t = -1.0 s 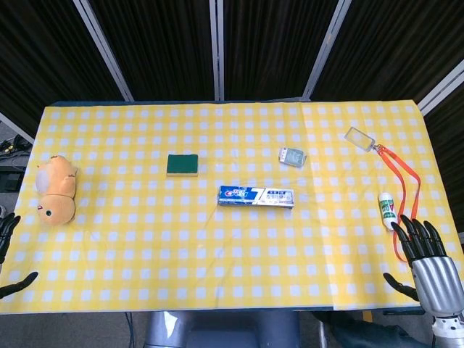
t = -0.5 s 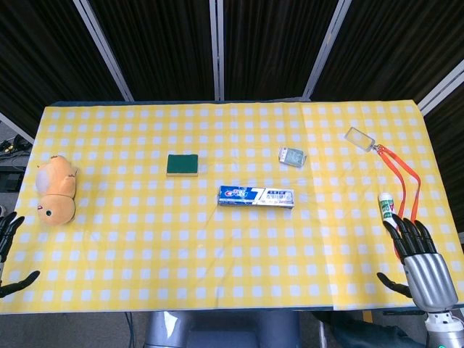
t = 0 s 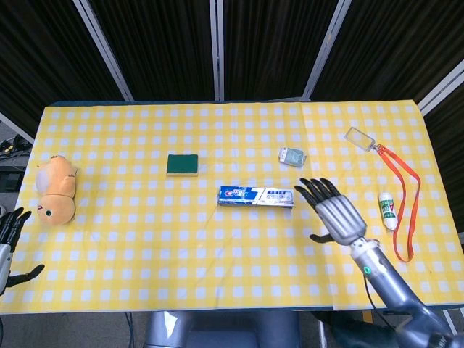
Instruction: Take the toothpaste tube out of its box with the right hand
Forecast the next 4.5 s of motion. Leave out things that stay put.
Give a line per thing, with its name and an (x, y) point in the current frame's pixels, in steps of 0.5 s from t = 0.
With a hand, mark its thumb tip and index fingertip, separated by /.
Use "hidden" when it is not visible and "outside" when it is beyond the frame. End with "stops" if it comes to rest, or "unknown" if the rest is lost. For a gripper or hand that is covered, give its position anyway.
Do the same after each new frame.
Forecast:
blue and white toothpaste box: (256, 196) (256, 196) (258, 194) (256, 189) (235, 183) (235, 170) (245, 159) (256, 167) (276, 180) (279, 191)
toothpaste tube: hidden hidden hidden hidden hidden hidden (259, 226) (284, 223) (285, 215) (286, 215)
left robot hand: (44, 266)/(30, 212) (41, 261)/(26, 208) (39, 261)/(23, 208) (39, 261)/(24, 208) (39, 264)/(23, 210) (39, 266)/(21, 211) (40, 267)/(22, 212) stops
right robot hand: (310, 236)/(294, 187) (254, 216)/(235, 174) (256, 208)/(244, 179) (254, 199)/(244, 177) (234, 197)/(228, 169) (235, 184)/(241, 153) (244, 173)/(255, 144) (254, 181)/(256, 151) (276, 191)/(263, 167) (292, 201)/(277, 161)

